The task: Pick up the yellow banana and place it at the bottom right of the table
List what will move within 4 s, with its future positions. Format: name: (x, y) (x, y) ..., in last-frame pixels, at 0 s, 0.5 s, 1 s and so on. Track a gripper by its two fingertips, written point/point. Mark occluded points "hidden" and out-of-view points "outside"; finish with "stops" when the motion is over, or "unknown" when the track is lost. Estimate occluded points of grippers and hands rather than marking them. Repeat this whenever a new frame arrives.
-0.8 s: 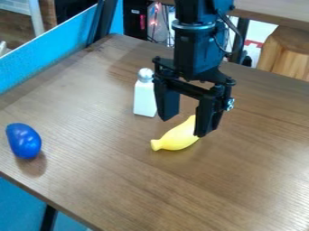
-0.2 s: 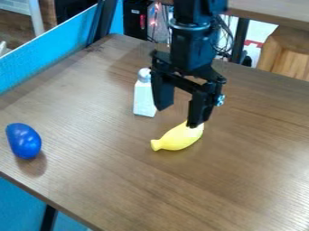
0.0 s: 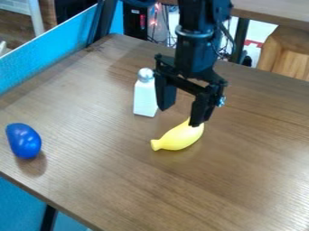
yellow banana: (181, 135) (181, 135) (182, 138) (191, 122) (226, 159) (265, 213) (274, 225) (275, 226) (276, 227)
black robot gripper: (166, 109)/(196, 125) (172, 119)/(200, 135) (173, 134)/(198, 147) (185, 124)/(207, 134) (217, 164)/(244, 169) (253, 220)/(285, 221) (253, 209)/(290, 220) (244, 182)/(284, 207) (239, 165)/(281, 199)

